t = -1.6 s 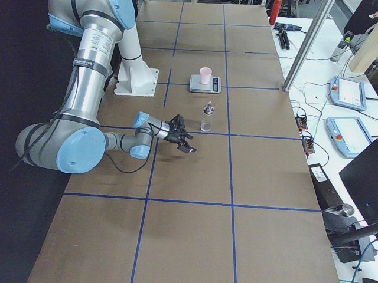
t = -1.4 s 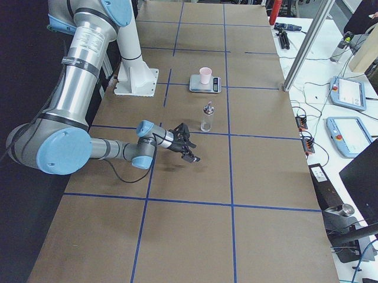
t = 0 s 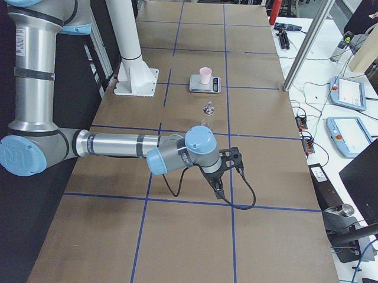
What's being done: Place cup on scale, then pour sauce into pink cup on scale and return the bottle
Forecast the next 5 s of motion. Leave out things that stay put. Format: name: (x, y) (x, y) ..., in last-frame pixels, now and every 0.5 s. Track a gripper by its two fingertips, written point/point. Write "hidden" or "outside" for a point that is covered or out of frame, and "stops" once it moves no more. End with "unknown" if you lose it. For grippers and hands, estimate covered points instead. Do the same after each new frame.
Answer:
black robot gripper: (220, 198)/(219, 196) (209, 211)/(209, 209) (202, 221)/(202, 218) stops

